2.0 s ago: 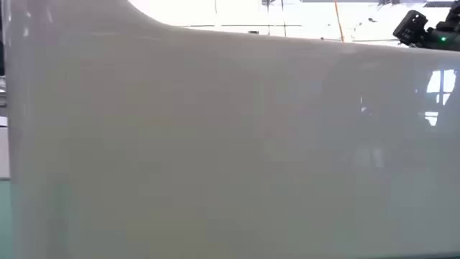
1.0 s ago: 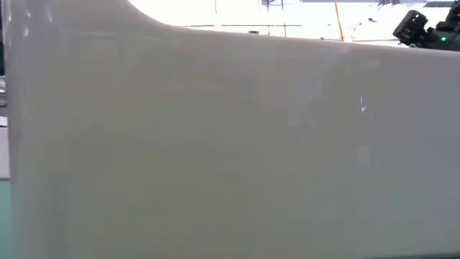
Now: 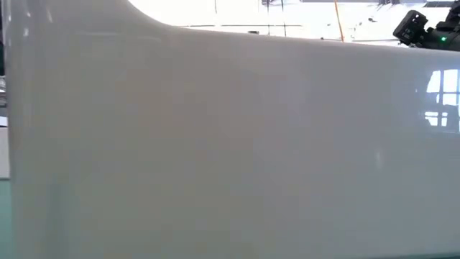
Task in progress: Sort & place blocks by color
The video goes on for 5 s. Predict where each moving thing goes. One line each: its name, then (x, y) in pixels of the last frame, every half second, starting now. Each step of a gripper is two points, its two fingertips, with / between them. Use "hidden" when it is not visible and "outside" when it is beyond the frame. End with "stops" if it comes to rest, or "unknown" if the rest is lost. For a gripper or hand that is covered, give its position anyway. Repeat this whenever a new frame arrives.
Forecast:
right gripper: (387, 62)/(393, 72) (387, 62)/(393, 72) (387, 62)/(393, 72) (387, 62)/(393, 72) (387, 63)/(393, 73) (387, 64)/(392, 74) (388, 55)/(393, 66) (389, 44)/(393, 57) (389, 34)/(390, 50) (388, 25)/(388, 42) (372, 22)/(373, 40)

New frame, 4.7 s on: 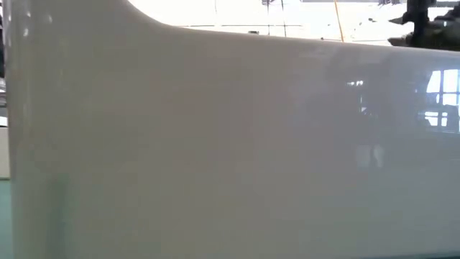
left gripper: outside outside (167, 17)/(161, 19) (179, 21)/(173, 24) (187, 21)/(182, 24) (186, 16)/(181, 17) stops
right gripper: (388, 21)/(387, 40) (361, 23)/(363, 40) (335, 25)/(338, 40) (311, 40)/(321, 53) (313, 61)/(329, 70) (334, 81)/(353, 84) (326, 92)/(344, 96) (324, 100)/(335, 102) (323, 94)/(331, 97) (286, 53)/(292, 61) (272, 15)/(278, 26)

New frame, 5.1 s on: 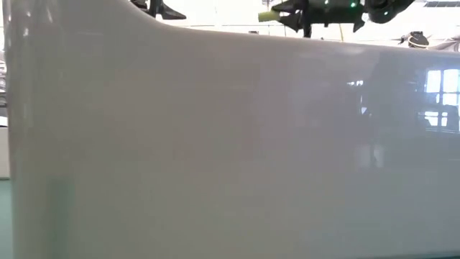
left gripper: (186, 17)/(181, 19) (184, 30)/(179, 33) (177, 45)/(171, 49) (174, 55)/(167, 59) (174, 58)/(167, 62) stops
right gripper: (271, 8)/(277, 20) (268, 65)/(275, 73) (268, 82)/(276, 89) (272, 88)/(282, 95) (280, 81)/(295, 89) (313, 95)/(329, 100) (341, 101)/(349, 104) (316, 74)/(322, 79) (291, 47)/(295, 55) (269, 24)/(273, 36) (295, 47)/(300, 55)

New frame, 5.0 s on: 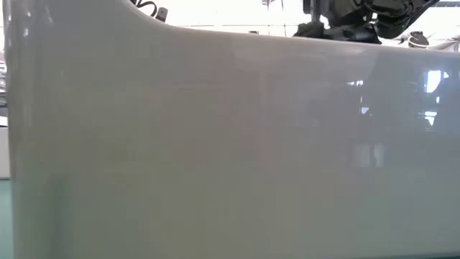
left gripper: (175, 60)/(167, 63) (175, 60)/(167, 63) (175, 62)/(167, 65) (163, 69)/(155, 71) (144, 77)/(135, 79) (124, 82)/(113, 83) (111, 83)/(100, 84) (108, 83)/(98, 84) (107, 83)/(101, 84) (119, 61)/(113, 63) (188, 47)/(182, 50)
right gripper: (295, 47)/(300, 55) (374, 62)/(381, 65) (416, 73)/(424, 75) (436, 75)/(448, 77) (388, 70)/(402, 73) (338, 68)/(352, 72) (320, 68)/(334, 74) (314, 67)/(328, 74) (313, 65)/(326, 73) (313, 69)/(325, 77) (282, 49)/(290, 61)

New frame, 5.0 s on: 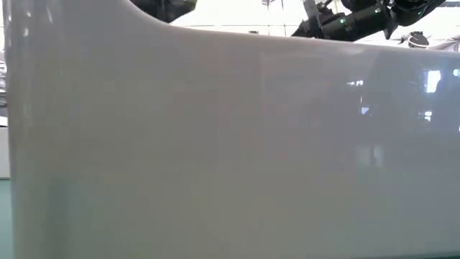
left gripper: (188, 47)/(182, 50) (164, 53)/(157, 55) (140, 58)/(132, 61) (136, 64)/(127, 67) (160, 72)/(150, 74) (185, 79)/(174, 82) (172, 86)/(162, 89) (137, 86)/(126, 89) (124, 86)/(113, 89) (117, 86)/(109, 89) (116, 82)/(109, 85)
right gripper: (282, 49)/(290, 61) (284, 58)/(293, 68) (287, 66)/(297, 74) (294, 74)/(304, 80) (307, 80)/(318, 85) (320, 87)/(332, 90) stops

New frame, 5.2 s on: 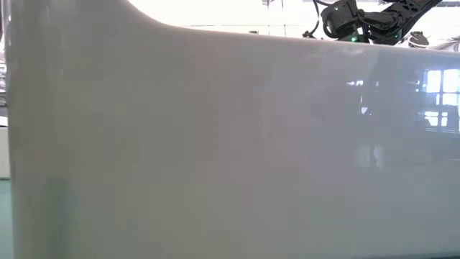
left gripper: (115, 79)/(109, 82) (119, 63)/(112, 66) (161, 58)/(154, 61) (192, 47)/(187, 50) (217, 32)/(213, 36) (189, 59)/(183, 62) (149, 78)/(142, 80) (129, 81)/(121, 83) (132, 79)/(123, 82) (135, 78)/(125, 80) (149, 66)/(138, 69)
right gripper: (323, 88)/(334, 91) (323, 88)/(334, 91) (323, 88)/(334, 91) (323, 88)/(334, 91) (323, 88)/(334, 91) (328, 90)/(339, 94) (334, 97)/(346, 99) (336, 97)/(344, 99) (328, 92)/(336, 95) (321, 88)/(329, 91) (285, 63)/(292, 70)

